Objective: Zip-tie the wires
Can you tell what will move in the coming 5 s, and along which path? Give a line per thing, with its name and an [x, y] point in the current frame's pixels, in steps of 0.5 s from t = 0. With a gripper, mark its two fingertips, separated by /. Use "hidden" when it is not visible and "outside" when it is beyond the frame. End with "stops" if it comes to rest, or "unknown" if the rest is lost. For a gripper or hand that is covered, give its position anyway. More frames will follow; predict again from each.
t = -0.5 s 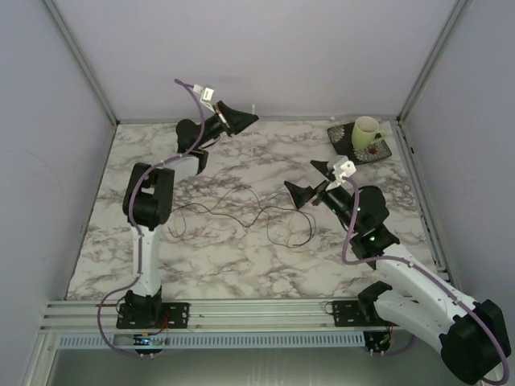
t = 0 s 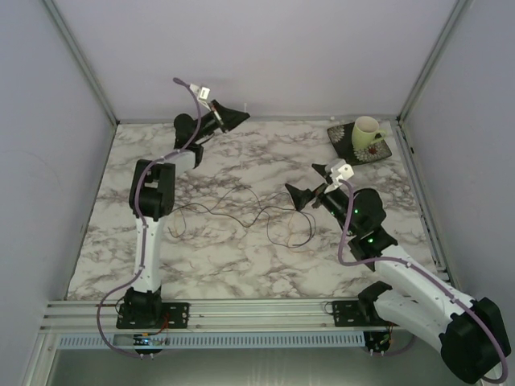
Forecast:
white zip tie: [245, 128] [244, 136] [244, 144] [244, 152] [244, 161] [243, 169] [243, 177] [243, 185] [243, 193] [243, 201] [242, 210]
robot's left gripper: [248, 114]/[248, 114] [246, 152]/[246, 152] [243, 158]/[243, 158] [241, 176]/[242, 176] [240, 177]/[240, 177] [240, 189]/[240, 189] [238, 201]/[238, 201] [240, 201]/[240, 201] [242, 203]/[243, 203] stops
robot's right gripper: [285, 184]/[310, 165] [283, 187]/[308, 168] [267, 209]/[285, 183] [259, 218]/[273, 190] [252, 228]/[264, 199] [243, 251]/[246, 223] [240, 256]/[239, 237] [235, 253]/[231, 238] [235, 244]/[231, 231] [233, 241]/[228, 230] [230, 244]/[225, 232]

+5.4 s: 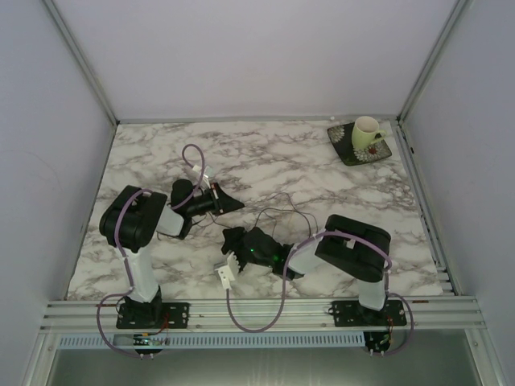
robot's right gripper: [228, 244]/[222, 233] [230, 246]/[224, 232] [232, 250]/[225, 233] [228, 249]/[222, 232] [226, 249]/[220, 233] [224, 252]/[220, 239] [225, 249]/[221, 239] [224, 248]/[221, 240] [222, 247]/[221, 242] [223, 247]/[223, 246] [218, 233]/[219, 233]

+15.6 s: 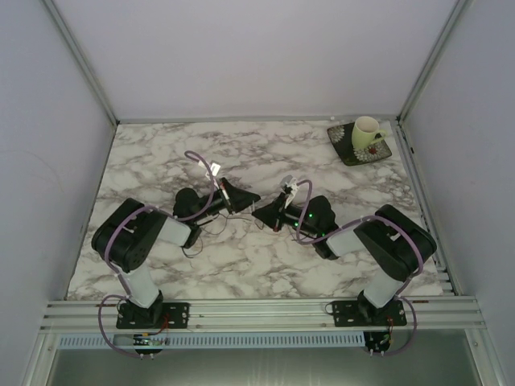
robot's right gripper: [252, 213]/[252, 212] [254, 215]/[254, 215] [254, 214]/[254, 214] [253, 216]/[253, 216] [254, 214]/[254, 214] [253, 215]/[253, 215] [253, 214]/[254, 214] [254, 215]/[254, 214] [251, 217]/[251, 216] [247, 230]/[247, 230] [245, 249]/[245, 248]

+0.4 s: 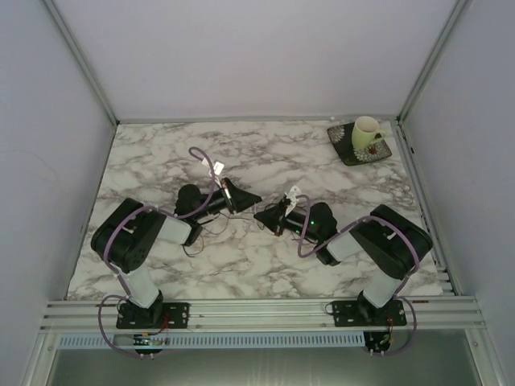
robot's right gripper: [253, 215]/[253, 215] [254, 214]/[254, 214] [254, 216]/[254, 216] [253, 215]/[254, 214] [253, 215]/[253, 215] [253, 215]/[253, 214] [254, 215]/[254, 215] [252, 216]/[252, 216] [247, 228]/[247, 227] [245, 248]/[246, 247] [246, 256]/[248, 245]

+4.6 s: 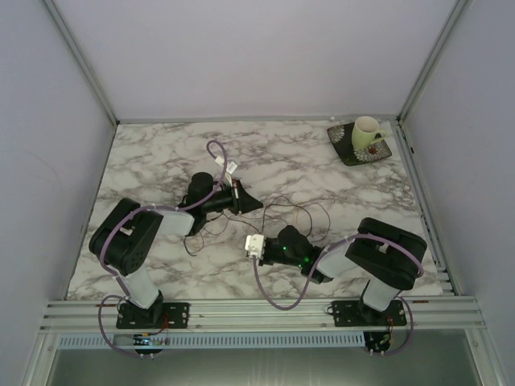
white zip tie: [261, 216] [261, 215] [262, 215] [262, 214] hidden hidden hidden hidden [255, 211] stops
robot's left gripper: [262, 204]/[263, 204] [262, 205]/[262, 205] [262, 207]/[262, 207] [263, 211]/[264, 211] [264, 209]/[264, 209] [263, 207]/[264, 207] [263, 207]/[263, 207] [258, 202]/[263, 205] [245, 198]/[259, 202] [244, 200]/[255, 205] [247, 208]/[254, 212]
robot's right gripper: [245, 249]/[245, 248] [247, 256]/[248, 243] [262, 233]/[267, 224] [258, 224]/[261, 217] [252, 217]/[254, 214] [251, 215]/[252, 214] [246, 216]/[247, 215] stops

